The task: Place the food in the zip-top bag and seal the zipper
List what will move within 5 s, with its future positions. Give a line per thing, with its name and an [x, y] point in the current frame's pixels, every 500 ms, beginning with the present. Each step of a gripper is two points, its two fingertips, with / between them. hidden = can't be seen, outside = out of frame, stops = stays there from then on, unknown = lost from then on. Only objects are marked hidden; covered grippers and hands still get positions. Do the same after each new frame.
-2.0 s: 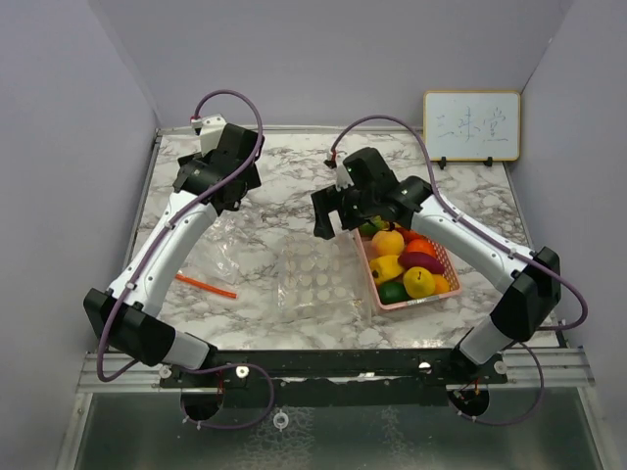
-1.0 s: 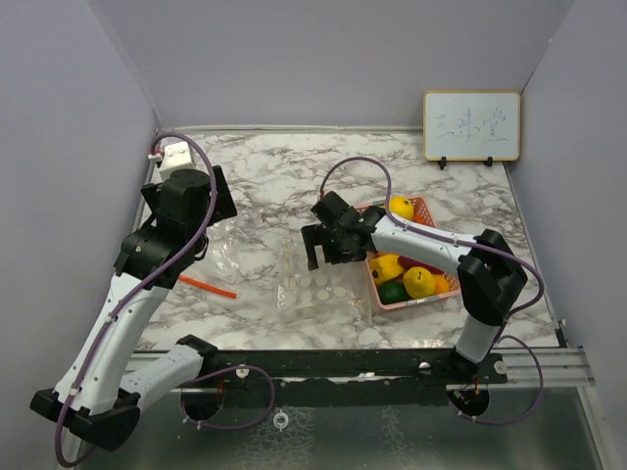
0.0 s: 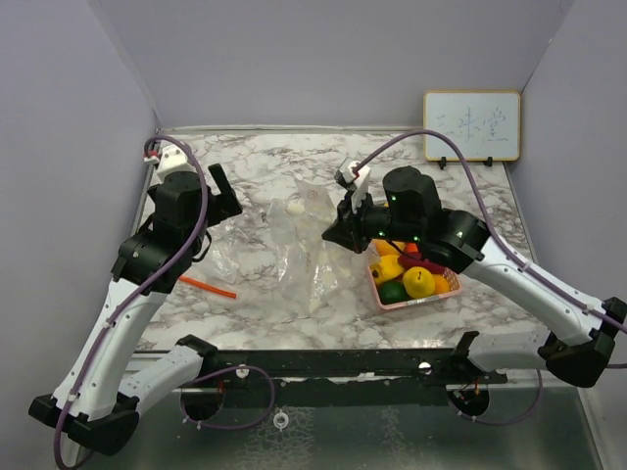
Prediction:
clear zip-top bag with white dots: [309, 247] [340, 227] [346, 236] [335, 255] [318, 257] [301, 242] [297, 207] [303, 182] [302, 188] [299, 191] [299, 195]
robot's left gripper: [196, 203]/[232, 191] [244, 183]/[270, 178] [289, 160]/[294, 190] [293, 175]/[278, 223] [299, 183]/[279, 230] [298, 207]/[296, 211] [305, 191]/[305, 191] [264, 180]/[264, 180] [272, 186]/[272, 186] [282, 183]/[282, 183] [270, 188]/[284, 189]
robot's right gripper: [322, 235]/[323, 233] [350, 207]/[350, 204] [357, 223]/[356, 220] [342, 239]/[341, 237] [320, 242]/[318, 239] [306, 230]/[305, 228] [344, 153]/[371, 127] [308, 154]/[339, 142] [275, 157]/[304, 150] [262, 160]/[280, 157] [283, 162]/[285, 161]

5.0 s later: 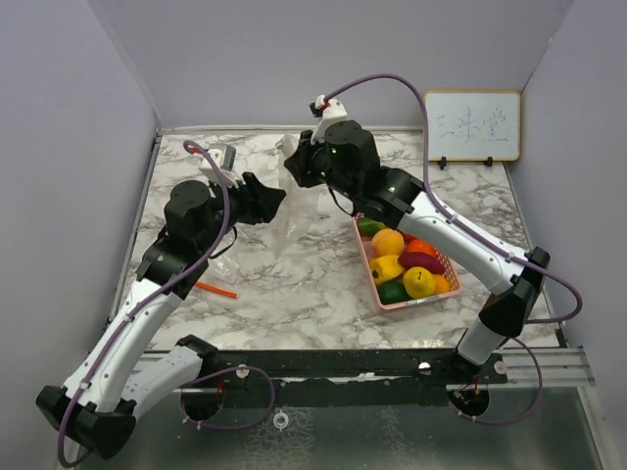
clear zip-top bag with white dots: [299, 196] [305, 190] [295, 198] [309, 187] [327, 187] [313, 176] [310, 160] [310, 149] [310, 127] [314, 137] [311, 151]
robot's left gripper: [265, 188]/[284, 190] [268, 195]/[290, 202] [292, 196]/[296, 198] [286, 193]/[286, 193] [287, 204]/[296, 207] [303, 200]/[318, 212] [305, 196]/[329, 208] [296, 193]/[322, 205] [280, 172]/[304, 175] [288, 163]/[303, 164] [282, 171]/[282, 171]
robot's right gripper: [286, 161]/[288, 161] [289, 162]/[291, 161] [279, 172]/[280, 172] [302, 168]/[304, 167] [316, 160]/[317, 159] [303, 146]/[304, 146] [297, 143]/[298, 143] [296, 138]/[297, 138] [294, 144]/[296, 144] [295, 150]/[297, 150] [308, 147]/[320, 149]

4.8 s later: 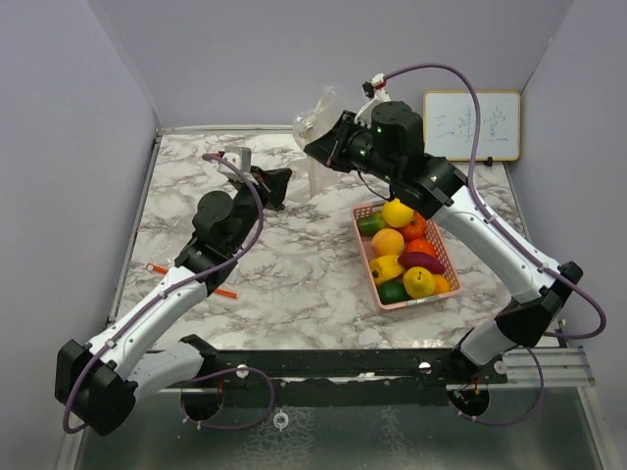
clear zip-top bag with white dots: [316, 143] [300, 167] [281, 168] [264, 170] [270, 171] [284, 171] [297, 188] [313, 185] [308, 184] [296, 178] [287, 189]
robot's left gripper: [290, 169]/[290, 169] [273, 183]/[273, 183] [269, 187]/[269, 187] [267, 188]/[267, 188] [269, 189]/[269, 189] [249, 192]/[249, 192] [252, 199]/[253, 198] [288, 189]/[305, 190] [292, 189]/[304, 190] [257, 182]/[257, 182] [243, 194]/[243, 194]
robot's right gripper: [307, 147]/[308, 147] [297, 152]/[330, 151] [303, 181]/[336, 178] [292, 180]/[323, 175] [276, 172]/[290, 168] [315, 166]/[316, 165] [336, 191]/[337, 191] [316, 176]/[317, 175] [312, 180]/[313, 179] [345, 179]/[346, 178] [324, 201]/[346, 195]

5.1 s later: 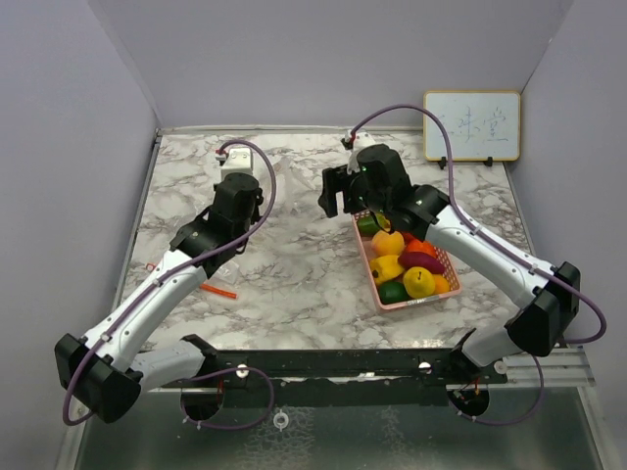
clear zip-top bag with white dots: [285, 194] [295, 197] [304, 201] [310, 201] [315, 201] [324, 201] [326, 209] [327, 213] stops
yellow apple: [398, 211] [398, 211] [398, 211] [383, 206] [359, 197] [341, 196] [335, 208] [336, 215] [337, 217] [335, 220] [331, 224]
yellow apple: [418, 282] [418, 282] [418, 282] [418, 282] [418, 282] [418, 282] [418, 282] [419, 282] [419, 283] [396, 258] [348, 207]
robot's left gripper: [247, 199]/[247, 199] [268, 202]/[268, 202] [284, 200]/[284, 200] [287, 202]/[287, 202] [292, 200]/[292, 200] [307, 198]/[307, 198] [316, 207]/[316, 207] stops
robot's right gripper: [320, 201]/[348, 191] [369, 186]/[407, 188] [390, 197]/[425, 201] [383, 215]/[407, 217] [362, 194]/[385, 195] [316, 196]/[335, 194] [324, 186]/[356, 186] [387, 242]/[426, 245] [405, 282]/[441, 285] [408, 257]/[417, 257] [347, 218]/[355, 217]

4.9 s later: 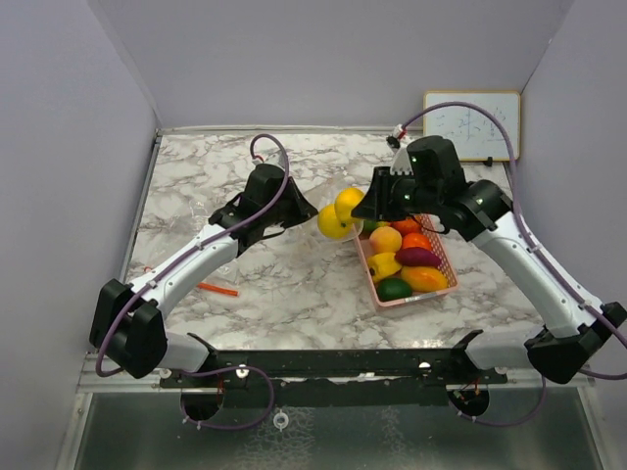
clear zip-top bag with white dots: [326, 215] [323, 220] [320, 224] [320, 222] [318, 218] [315, 217] stops
yellow apple: [334, 221] [318, 236] [303, 252] [304, 253] [305, 253] [303, 252] stops
yellow apple: [351, 205] [337, 218] [323, 231] [319, 230] [315, 227] [313, 226] stops
purple sweet potato: [417, 258] [417, 258] [417, 258] [417, 258] [417, 258] [416, 260] [415, 263] [415, 265] [415, 265] [395, 231] [359, 203]
robot's left gripper: [317, 211]/[317, 211] [321, 196]/[321, 196] [313, 215]/[313, 215] [311, 202]/[311, 202] [309, 204]/[309, 204] [305, 202]/[305, 202] stops
robot's right gripper: [356, 212]/[365, 211] [344, 214]/[354, 214] [340, 190]/[374, 188] [376, 224]/[414, 223] [401, 243]/[434, 239] [401, 256]/[423, 250] [411, 241]/[412, 241] [402, 254]/[438, 257] [401, 271]/[427, 274] [407, 246]/[419, 248] [329, 205]/[340, 204]

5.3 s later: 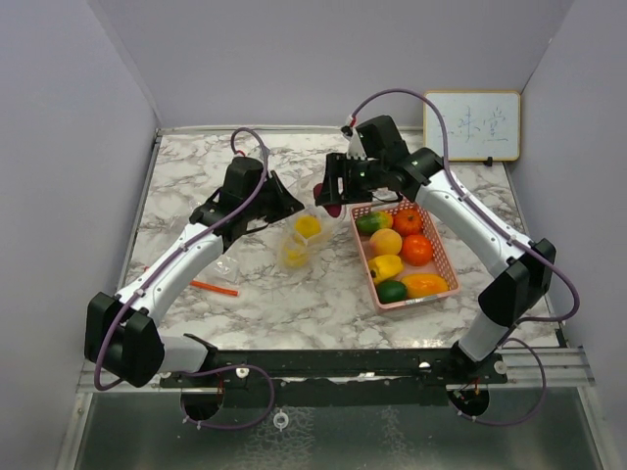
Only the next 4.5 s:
purple sweet potato: [327, 200] [314, 229] [308, 243] [307, 242] [307, 242] [307, 242] [311, 242] [316, 242] [318, 235] [316, 234]
orange peach: [385, 243] [385, 243] [385, 242] [388, 241] [371, 225] [323, 190] [318, 211] [315, 227] [313, 216] [306, 207]
robot's left gripper: [303, 206]/[303, 206] [304, 209]/[304, 209] [307, 209]/[307, 209] [306, 209]/[306, 209] [304, 208]/[304, 208] [304, 208]/[304, 208] [305, 208]/[305, 208] [310, 202]/[310, 202] [300, 199]/[300, 199] [282, 206]/[282, 206]
robot's right gripper: [316, 202]/[336, 202] [342, 198]/[378, 199] [365, 237]/[401, 237] [370, 244]/[399, 242] [366, 212]/[394, 211] [310, 188]/[333, 186] [335, 190]/[370, 188] [344, 205]/[375, 204] [359, 200]/[363, 200] [334, 191]/[363, 184]

